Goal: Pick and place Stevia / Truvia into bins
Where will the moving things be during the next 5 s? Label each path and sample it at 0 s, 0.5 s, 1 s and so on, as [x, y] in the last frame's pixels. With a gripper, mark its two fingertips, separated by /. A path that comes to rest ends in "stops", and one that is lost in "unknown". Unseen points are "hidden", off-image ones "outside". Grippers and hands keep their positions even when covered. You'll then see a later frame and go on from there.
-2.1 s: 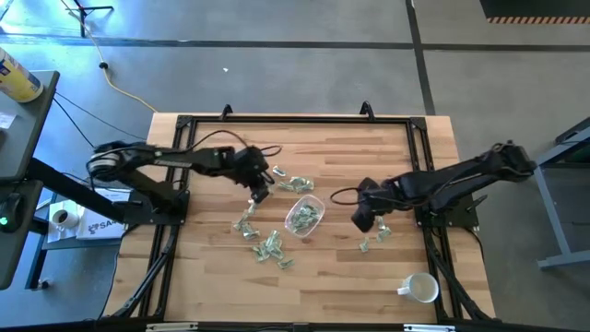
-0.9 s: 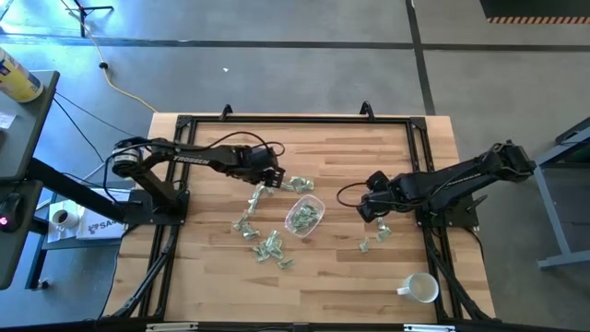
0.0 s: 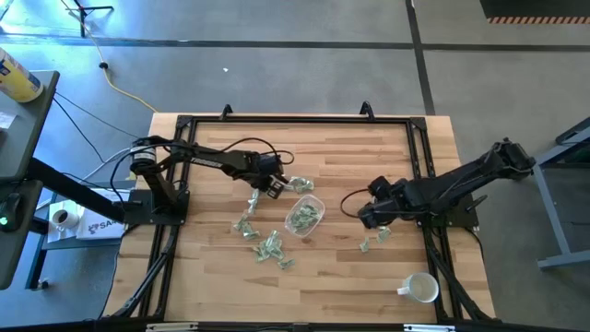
robot's left gripper: [264, 184]/[266, 186] [296, 202]/[296, 203] [303, 204]/[311, 211] [277, 166]/[284, 175] [277, 161]/[276, 170] [278, 167]/[275, 175] [278, 171]/[276, 176] [275, 174]/[276, 178] [307, 203]/[307, 204] [278, 179]/[282, 184] [276, 169]/[276, 179]
robot's right gripper: [367, 207]/[379, 198] [366, 191]/[377, 181] [381, 219]/[389, 206] [383, 210]/[392, 198] [374, 199]/[385, 191] [367, 182]/[380, 176] [367, 179]/[380, 173] [370, 184]/[382, 176] [379, 210]/[389, 199] [380, 224]/[388, 212] [375, 217]/[384, 206]

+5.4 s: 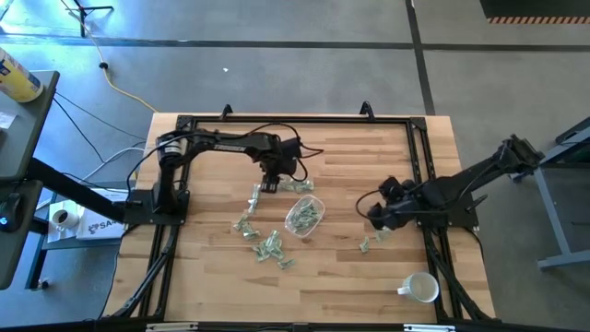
green sweetener packet: [283, 179] hidden hidden [288, 200] hidden hidden [308, 210] [308, 210] [308, 210] [308, 210] hidden
green sweetener packet: hidden hidden hidden [380, 221] [380, 221] [380, 221] hidden hidden hidden hidden [302, 217]
robot's left gripper: [276, 169]/[274, 180] [274, 174]/[272, 182] [266, 171]/[266, 172] [303, 194]/[303, 195] [300, 213]/[301, 214] [297, 212]/[302, 221] [291, 188]/[294, 197] [278, 157]/[281, 163] [269, 167]/[272, 172] [276, 164]/[279, 169] [269, 168]/[272, 173]
robot's right gripper: [371, 208]/[382, 199] [368, 198]/[380, 191] [369, 210]/[378, 199] [383, 223]/[390, 209] [388, 232]/[396, 219] [379, 224]/[389, 213] [372, 223]/[384, 215] [371, 227]/[380, 222] [361, 219]/[362, 219] [321, 202]/[322, 202] [302, 214]/[306, 209]

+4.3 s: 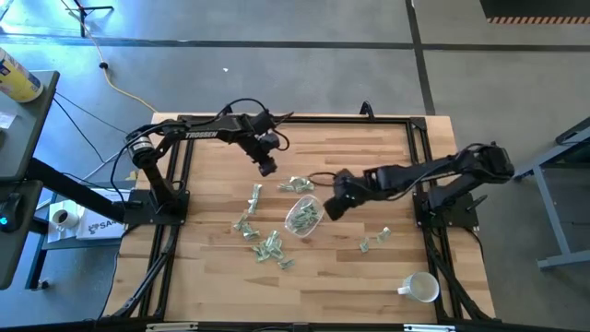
green sweetener packet: [256, 192] [256, 192] [256, 192] [256, 192] [256, 192] hidden hidden [299, 216] stops
robot's left gripper: [272, 167]/[275, 172] [273, 165]/[276, 170] [263, 175]/[267, 180] [256, 186]/[262, 192] [254, 190]/[260, 195] [257, 191]/[258, 191] [307, 192]/[307, 192] [305, 208]/[308, 210] [301, 202]/[308, 210] [286, 183]/[292, 190] [276, 174]/[281, 182]
robot's right gripper: [334, 204]/[335, 204] [305, 212]/[306, 211] [316, 206]/[325, 192] [349, 205]/[361, 194] [351, 203]/[364, 192] [352, 197]/[363, 186] [378, 212]/[387, 201] [379, 229]/[385, 217] [387, 241]/[390, 227] [383, 242]/[383, 228] [381, 240]/[384, 230]

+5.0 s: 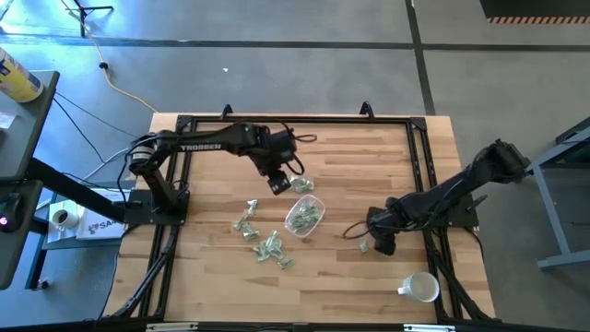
green sweetener packet: [364, 245] [364, 245] [364, 245] [364, 245] [364, 245] hidden hidden hidden hidden hidden [303, 213]
robot's left gripper: [276, 174]/[281, 182] [260, 140]/[265, 147] [254, 130]/[259, 137] [255, 150]/[260, 156] [273, 167]/[277, 173] [278, 187]/[283, 194] [282, 190]/[287, 197] [277, 190]/[281, 198] [257, 172]/[262, 179] [244, 174]/[250, 180] [249, 182]/[253, 187]
robot's right gripper: [381, 240]/[384, 230] [360, 227]/[360, 227] [312, 209]/[312, 209] [304, 217]/[308, 213] [342, 231]/[347, 219] [366, 247]/[375, 238] [365, 249]/[374, 243] [367, 248]/[368, 248] [336, 240]/[336, 240] [310, 212]/[310, 212] [308, 217]/[312, 210]

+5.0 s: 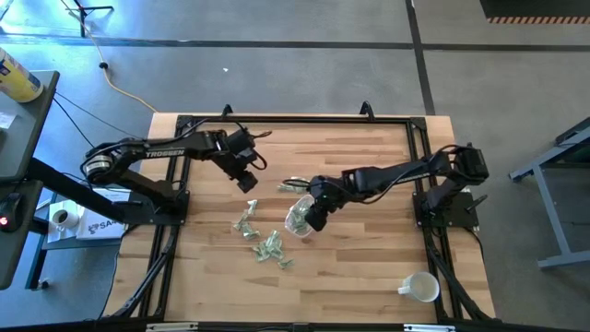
clear plastic bin: [304, 216] [304, 216] [304, 216] [304, 216] [304, 216] [304, 216] [304, 216] [304, 220] [303, 226] stops
green sweetener packet: [305, 214] [305, 214] [305, 214] [305, 214] [305, 214] [305, 214] [305, 214] [305, 219] [304, 225] [304, 230] [304, 230]
green sweetener packet: [308, 210] [308, 210] [308, 210] [308, 210] [308, 210] [308, 210] [308, 210] [308, 216] [309, 223] [310, 229] [310, 229]
green sweetener packet: [301, 220] [301, 220] [301, 220] [301, 220] [301, 220] [301, 220] [301, 220] [300, 224] [299, 229] stops
green sweetener packet: [302, 212] [302, 212] [302, 212] [302, 212] [302, 212] [302, 212] [302, 212] [303, 216] [304, 222] stops
green sweetener packet: [303, 213] [301, 216] [301, 216] [301, 216] [301, 216] [301, 216] [301, 216] [299, 219] [297, 224] stops
robot's left gripper: [249, 182]/[253, 187] [287, 179]/[289, 186] [293, 173]/[294, 182] [296, 176]/[296, 183] [291, 175]/[291, 177] [295, 211]/[295, 211] [302, 215]/[302, 215] [301, 225]/[301, 226] [297, 240]/[298, 245] [301, 185]/[303, 191] [281, 173]/[283, 186]
robot's right gripper: [308, 217]/[312, 210] [330, 217]/[339, 204] [345, 221]/[357, 210] [347, 220]/[360, 209] [350, 219]/[362, 209] [363, 228]/[370, 221] [361, 234]/[368, 226] [360, 232]/[366, 224] [360, 230]/[367, 222] stops

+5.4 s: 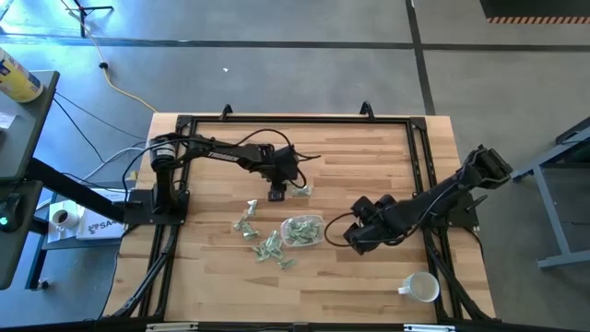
green sweetener packet: [287, 182] hidden hidden hidden hidden hidden hidden hidden [295, 227] stops
robot's left gripper: [285, 178]/[285, 188] [275, 184]/[275, 185] [285, 197]/[285, 197] [298, 203]/[298, 204] [306, 220]/[306, 220] [300, 232]/[301, 233] [302, 228]/[303, 235] [303, 184]/[306, 197] [297, 184]/[298, 196] [298, 187]/[298, 192] [294, 187]/[295, 188]
robot's right gripper: [355, 225]/[367, 214] [355, 224]/[366, 213] [359, 222]/[365, 211] [361, 217]/[368, 206] [364, 226]/[372, 216] [367, 228]/[375, 218] [369, 228]/[377, 217] [368, 224]/[375, 213] [367, 223]/[376, 213] [366, 219]/[375, 210] [366, 218]/[374, 209]

